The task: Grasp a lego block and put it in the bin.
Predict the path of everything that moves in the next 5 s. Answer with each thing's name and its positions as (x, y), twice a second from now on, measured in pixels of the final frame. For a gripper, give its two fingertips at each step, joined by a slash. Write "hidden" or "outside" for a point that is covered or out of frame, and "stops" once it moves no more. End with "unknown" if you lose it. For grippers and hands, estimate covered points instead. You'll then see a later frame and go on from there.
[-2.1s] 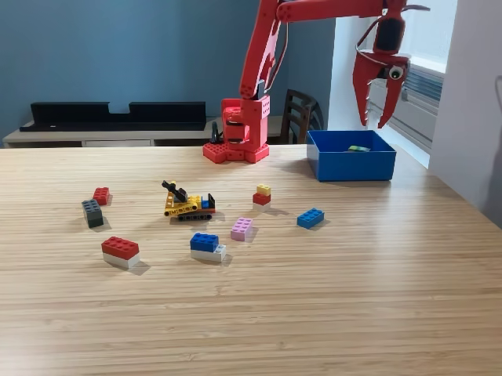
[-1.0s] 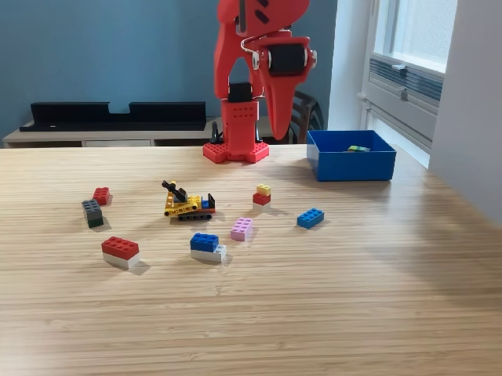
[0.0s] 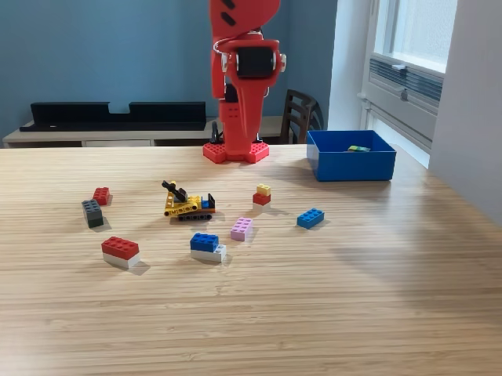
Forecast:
yellow lego crane vehicle: (189, 204) (189, 204) (189, 204) (189, 204) (189, 204) (189, 204) (189, 203) (183, 200) (179, 186) (213, 165) (292, 136)
gripper: (252, 143)/(252, 143) (216, 158)/(215, 158) (197, 167)/(197, 169) (203, 176)/(207, 183) (193, 183)/(196, 189) (192, 186)/(193, 193) (192, 204)/(190, 220) (187, 210)/(185, 218) (186, 200)/(183, 207) (213, 174)/(212, 181) (285, 144)/(291, 151)

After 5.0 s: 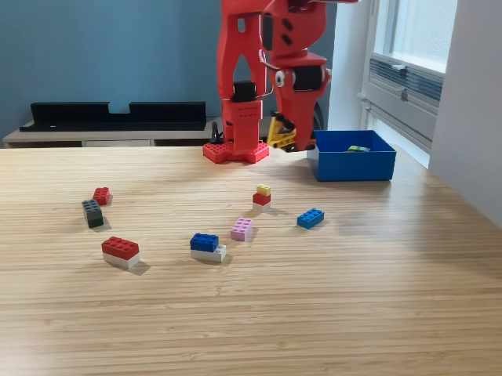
yellow lego crane vehicle: (292, 136) (351, 114) (359, 115) (366, 133) (374, 143) stops
gripper: (285, 144)/(291, 151) (343, 123)/(357, 127) (353, 114)/(368, 116) (353, 113)/(374, 116) (364, 106)/(367, 106) (334, 116)/(334, 116) (305, 121)/(305, 121) (289, 119)/(289, 119) (212, 122)/(212, 122) (137, 115)/(137, 115) (118, 130)/(118, 130)

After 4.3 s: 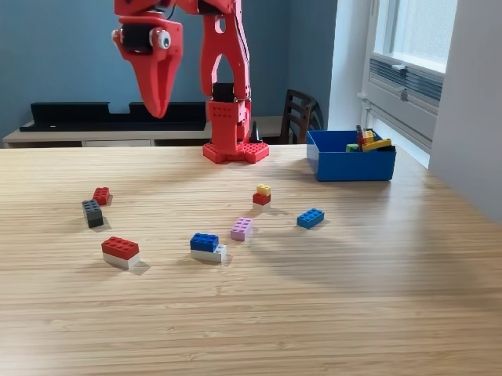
dark gray lego brick: (93, 213) (93, 213) (93, 213) (93, 213) (93, 213) (93, 213) (96, 213) (104, 211) (106, 210) (151, 187) (232, 156)
gripper: (159, 118)/(159, 118) (119, 119)/(119, 119) (111, 140)/(98, 139) (108, 158)/(82, 158) (116, 190)/(80, 195) (116, 203)/(79, 210) (108, 213)/(81, 219) (106, 212)/(97, 213) (107, 211)/(99, 213) (146, 200)/(139, 203) (213, 158)/(209, 161)

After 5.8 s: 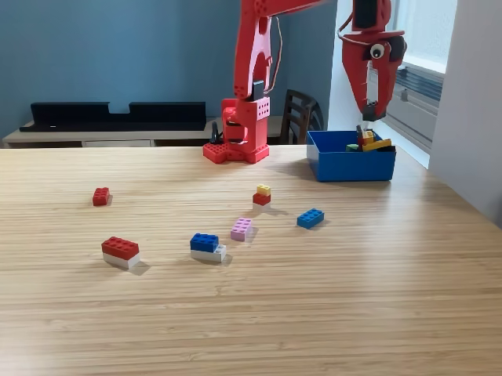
gripper: (368, 116)/(374, 117) (371, 110)/(377, 111) (360, 112)/(367, 113) (360, 113)/(380, 114) (374, 110)/(374, 110) (304, 129)/(304, 129) (273, 134)/(273, 134) (273, 134)/(273, 134) (234, 138)/(234, 138) (216, 163)/(214, 165) (216, 182)/(211, 185)

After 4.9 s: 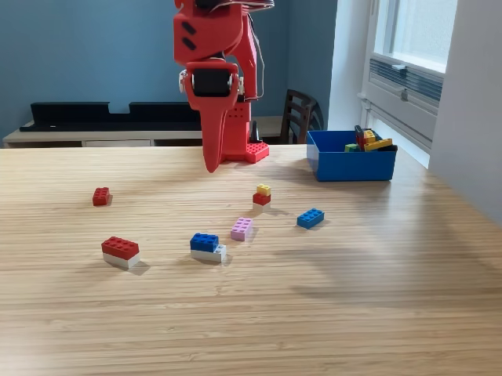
blue and white lego stack: (208, 248) (208, 248) (208, 248) (208, 248) (209, 247) (209, 246) (210, 235) (267, 158) (345, 128) (369, 113) (365, 110)
gripper: (215, 172)/(211, 174) (206, 212)/(198, 220) (205, 234)/(195, 244) (205, 248)/(197, 259) (205, 250)/(202, 255) (206, 251)/(202, 255) (206, 239)/(203, 244) (257, 171)/(257, 173) (347, 130)/(352, 131) (368, 119)/(375, 120) (362, 117)/(369, 117)

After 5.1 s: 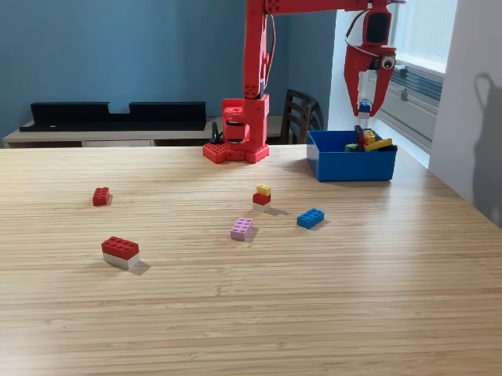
gripper: (361, 117)/(367, 117) (361, 117)/(379, 118) (365, 115)/(371, 115) (356, 120)/(356, 120) (280, 134)/(280, 134) (267, 135)/(267, 135) (250, 132)/(250, 132) (183, 139)/(183, 139) (125, 159)/(125, 159) (110, 172)/(108, 172) (112, 183)/(93, 184)

